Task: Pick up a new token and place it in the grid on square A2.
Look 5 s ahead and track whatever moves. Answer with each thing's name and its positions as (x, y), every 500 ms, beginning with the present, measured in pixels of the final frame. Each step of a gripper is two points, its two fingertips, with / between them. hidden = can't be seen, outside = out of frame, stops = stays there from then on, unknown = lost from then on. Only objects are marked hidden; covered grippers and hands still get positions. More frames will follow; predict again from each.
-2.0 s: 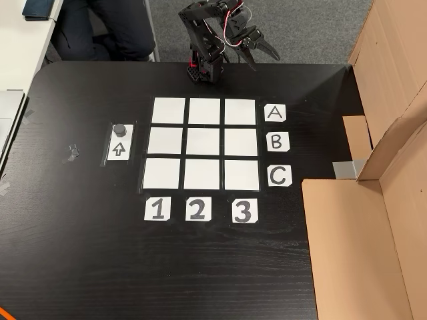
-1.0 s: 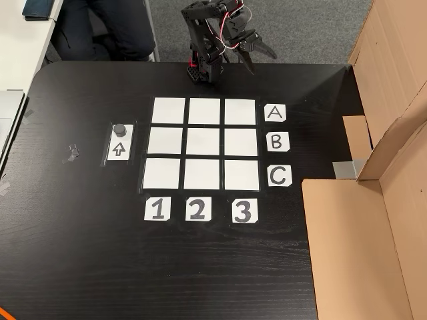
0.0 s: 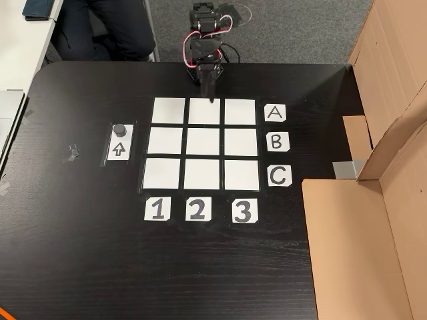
black robot gripper: (211, 102)/(211, 97) (186, 118)/(167, 120) (164, 123)/(139, 128) (149, 119)/(120, 129) (143, 116)/(114, 128) (138, 115)/(110, 126) (134, 117)/(106, 129) (130, 120)/(101, 131) (127, 122)/(98, 133) (127, 123)/(99, 135) (127, 124)/(99, 137)

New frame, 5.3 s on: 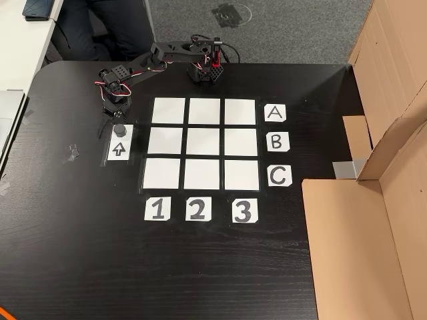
black robot gripper: (127, 125)/(99, 138) (128, 125)/(105, 142) (128, 125)/(111, 139) (127, 125)/(111, 139) (127, 125)/(110, 138) (126, 125)/(110, 137) (126, 125)/(112, 137) (127, 126)/(114, 137) (127, 126)/(116, 136) (127, 125)/(117, 135) (130, 125)/(121, 135)

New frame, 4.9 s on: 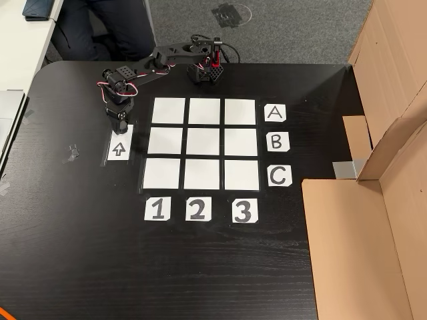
dark gray token: (122, 127) (135, 127) (160, 117) (186, 107) (203, 101) (205, 101) (205, 103) stops
black robot gripper: (127, 125)/(118, 135) (140, 126)/(131, 135) (166, 118)/(157, 124) (191, 111)/(183, 113) (207, 105)/(199, 106) (210, 105)/(201, 106) (211, 107)/(201, 108) (210, 108)/(200, 109) (210, 109)/(200, 110) (210, 109)/(199, 110) (212, 110)/(197, 109)

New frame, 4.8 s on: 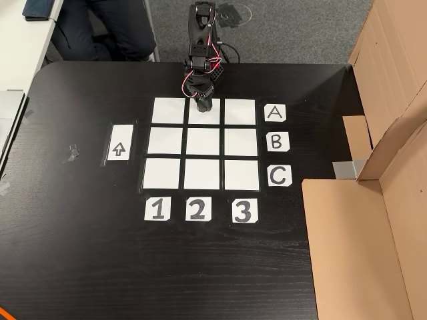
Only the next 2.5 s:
black robot gripper: (210, 109)/(199, 110) (214, 111)/(194, 107) (215, 111)/(190, 106) (217, 106)/(193, 105) (238, 90)/(215, 93) (249, 63)/(228, 75)

